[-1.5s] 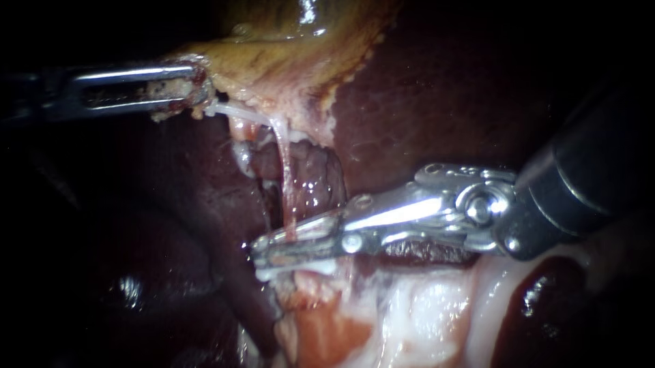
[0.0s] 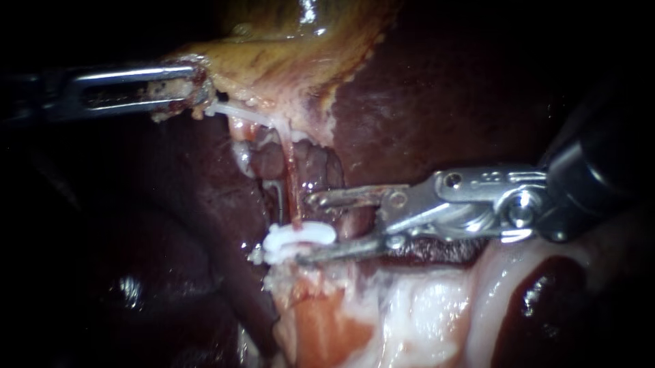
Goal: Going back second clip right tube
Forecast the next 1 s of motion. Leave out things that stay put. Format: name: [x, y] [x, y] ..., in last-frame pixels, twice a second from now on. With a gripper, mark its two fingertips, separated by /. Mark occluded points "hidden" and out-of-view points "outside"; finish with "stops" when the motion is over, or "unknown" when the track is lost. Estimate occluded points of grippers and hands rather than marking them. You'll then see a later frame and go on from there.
yellow gallbladder: [290, 59] [290, 59] [304, 64]
thin pink tube: [293, 188] [291, 189] [308, 200]
left gripper: [206, 75]/[209, 95] [204, 76]/[207, 96] [237, 98]/[239, 117]
right gripper: [308, 200]/[298, 260] [366, 181]/[365, 248] [379, 179]/[378, 247]

